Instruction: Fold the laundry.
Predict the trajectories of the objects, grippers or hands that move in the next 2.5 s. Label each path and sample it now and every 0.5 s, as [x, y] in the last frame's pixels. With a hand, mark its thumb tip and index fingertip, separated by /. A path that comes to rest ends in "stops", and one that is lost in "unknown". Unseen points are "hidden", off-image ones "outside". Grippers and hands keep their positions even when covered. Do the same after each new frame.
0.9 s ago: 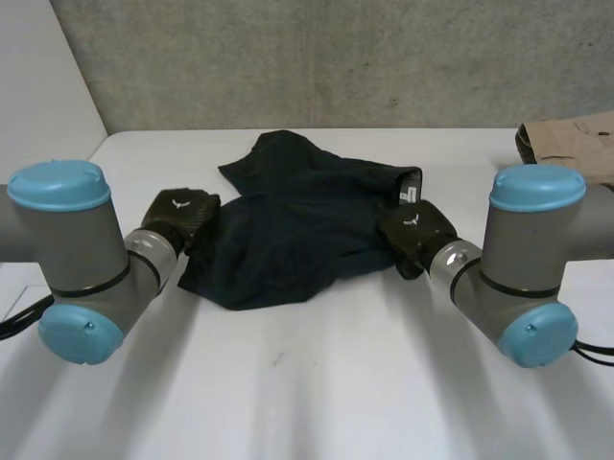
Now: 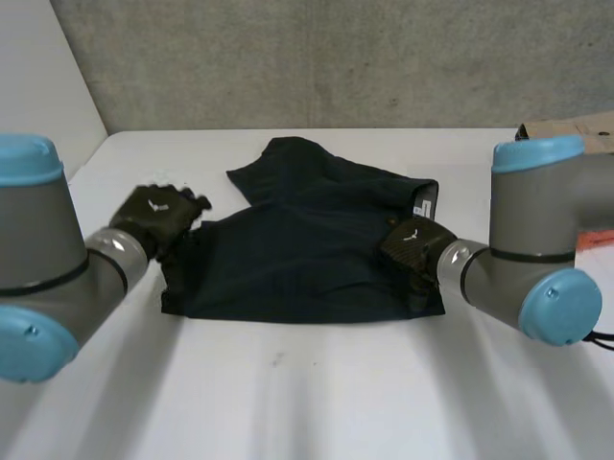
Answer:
black shorts: [306, 244] [311, 243] [324, 240] [325, 237] [328, 271] [341, 261]
left gloved robot hand: [182, 256]/[208, 205] [199, 302]/[210, 275] [191, 252]/[207, 225] [200, 232]/[214, 204] [183, 306]/[208, 281] [224, 165]/[240, 142]
right gloved robot hand: [414, 304]/[382, 264] [418, 298]/[393, 268] [458, 316]/[422, 263] [423, 336]/[402, 295] [458, 324]/[430, 300] [461, 226]/[444, 206]

